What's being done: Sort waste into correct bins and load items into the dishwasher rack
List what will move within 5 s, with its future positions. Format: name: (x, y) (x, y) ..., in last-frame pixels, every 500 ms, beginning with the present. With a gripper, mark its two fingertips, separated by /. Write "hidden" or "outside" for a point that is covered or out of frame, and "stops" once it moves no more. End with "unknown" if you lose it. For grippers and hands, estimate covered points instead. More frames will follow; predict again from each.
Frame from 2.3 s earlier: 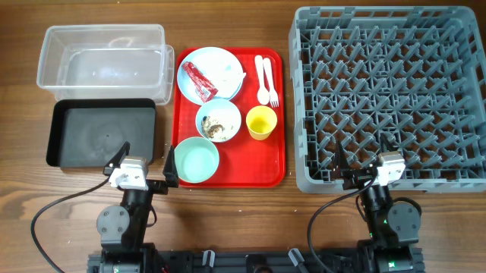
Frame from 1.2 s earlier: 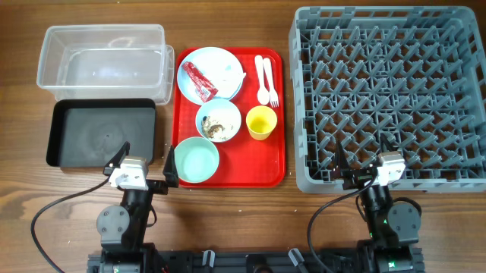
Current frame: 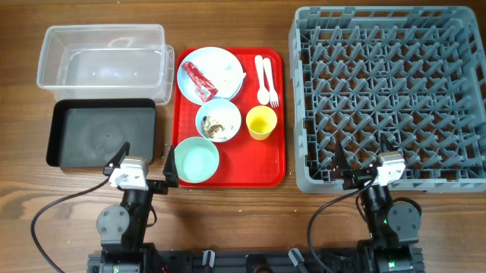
robot's left gripper: (130, 143)/(171, 147) (130, 143)/(171, 147) (130, 143)/(171, 147) (130, 143)/(171, 147) (131, 141)/(172, 146) (118, 131)/(163, 136) (120, 97)/(165, 99) (154, 57)/(195, 57) (184, 59)/(219, 51) (197, 85)/(227, 71) (206, 86)/(226, 76)
robot's right gripper: (339, 141)/(380, 136) (339, 141)/(380, 136) (339, 141)/(380, 136) (340, 140)/(381, 135) (342, 139)/(385, 135) (351, 130)/(397, 126) (348, 94)/(396, 87) (329, 73)/(370, 65) (325, 82)/(365, 76) (324, 93)/(363, 87) (323, 95)/(362, 89)

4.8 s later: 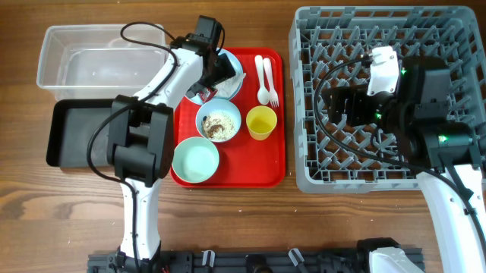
red wrapper: (201, 83) (205, 81) (194, 74) (128, 53) (113, 78) (107, 83) stops
crumpled white napkin: (227, 80) (224, 77) (205, 64) (136, 29) (139, 70) (139, 74) stops
light blue bowl: (218, 121) (218, 121) (218, 121) (218, 121) (218, 121) (218, 121) (218, 121) (218, 121) (218, 121) (218, 121) (205, 120)
rice and food scraps: (218, 127) (218, 127) (218, 127) (218, 127) (218, 127) (218, 127) (218, 127) (218, 127) (218, 127) (218, 127) (204, 126)
robot's left gripper: (198, 88)/(227, 74) (218, 83)/(219, 83) (200, 60)/(200, 60) (119, 43)/(120, 42) (108, 77)/(136, 54) (141, 61)/(176, 46) (226, 90)/(257, 88) (231, 104)/(251, 98) (233, 108)/(241, 105) (238, 114)/(241, 113) (236, 115)/(236, 115)

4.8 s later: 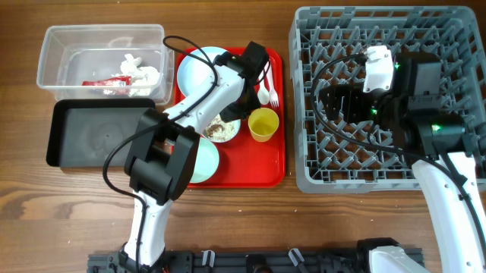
light blue bowl: (218, 121) (185, 120) (151, 119) (122, 120) (115, 120) (101, 117) (92, 119) (93, 119) (97, 118) (137, 91) (195, 107)
rice and food scraps: (218, 127) (183, 125) (148, 124) (117, 126) (113, 142) stops
robot's left gripper: (239, 116)/(239, 116) (231, 95)/(231, 95) (152, 93)/(153, 93) (128, 105)/(128, 105) (114, 113)/(114, 113) (90, 108)/(90, 108) (74, 112)/(74, 112) (82, 111)/(82, 111) (83, 111)/(83, 111) (128, 82)/(128, 82) (223, 99)/(223, 99)

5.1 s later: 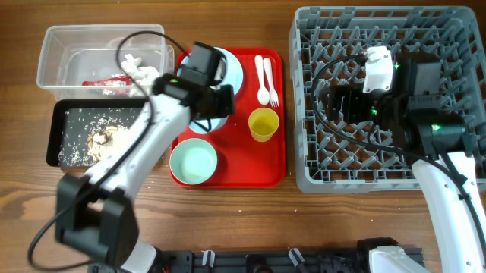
yellow cup: (264, 124) (264, 124) (264, 124) (262, 119) (260, 105) (257, 90) (254, 75) (254, 75) (278, 82) (307, 91) (341, 132)
robot's left gripper: (226, 106)/(226, 106) (220, 118)/(227, 117) (237, 98)/(254, 97) (249, 111)/(266, 112) (256, 115)/(256, 115) (236, 88)/(236, 88) (239, 80)/(239, 80) (241, 81)/(241, 81) (243, 84)/(243, 78) (232, 88)/(239, 78) (204, 104)/(220, 98)
robot's right gripper: (321, 94)/(359, 88) (321, 95)/(359, 90) (321, 95)/(359, 90) (321, 95)/(359, 90) (321, 95)/(359, 90) (307, 85)/(340, 81) (282, 80)/(296, 66) (260, 88)/(266, 72) (257, 84)/(262, 75) (301, 85)/(314, 86) (335, 132)/(359, 136)

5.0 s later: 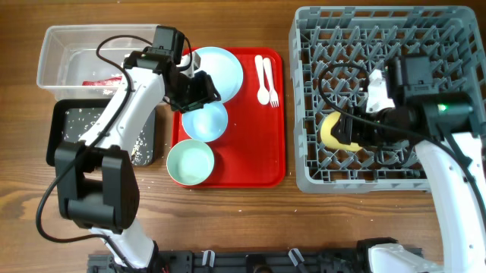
light blue bowl: (205, 119) (205, 119) (205, 119) (205, 119) (205, 119) (206, 119) (210, 121) (231, 98) (285, 54) (341, 24) hidden
yellow cup: (341, 132) (334, 153) (329, 162) (325, 164) stops
robot's left gripper: (204, 104)/(220, 98) (176, 85)/(202, 78) (168, 84)/(198, 76) (163, 82)/(196, 73) (131, 96)/(165, 78) (130, 99)/(164, 81) stops
robot's right gripper: (335, 132)/(359, 136) (326, 148)/(350, 151) (319, 152)/(349, 156) (305, 92)/(334, 96) (238, 81)/(258, 81) (224, 111)/(237, 109) (225, 110)/(235, 110) (230, 110)/(230, 110) (294, 57)/(295, 57) (381, 17)/(382, 17) outside

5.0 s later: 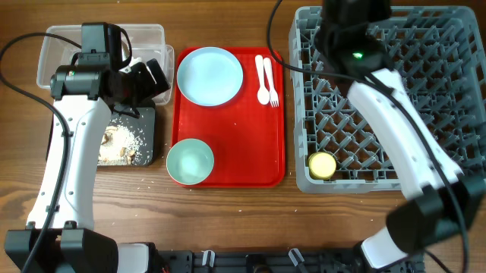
light blue bowl: hidden (342, 20) (344, 25) (341, 27) (329, 36) (315, 55) stops
mint green bowl: (190, 162) (190, 162) (190, 162) (190, 162) (190, 162) (190, 162) (190, 162) (190, 162) (190, 162) (193, 157) (195, 149)
robot's left gripper: (129, 100)/(165, 82) (129, 100)/(165, 82) (129, 100)/(165, 82) (129, 100)/(165, 82) (129, 100)/(165, 82) (129, 100)/(165, 82) (129, 100)/(165, 82) (129, 100)/(165, 81) (126, 87)/(162, 67) (80, 66)/(124, 44) (79, 69)/(123, 47)
robot's right gripper: outside (347, 3)/(347, 3) (348, 11)/(348, 11) (342, 15)/(342, 15) (318, 25)/(326, 13) (293, 36)/(313, 8) (262, 48)/(296, 25) (212, 102)/(238, 94) (204, 138)/(226, 134) (211, 147)/(224, 145) (213, 150)/(214, 150)

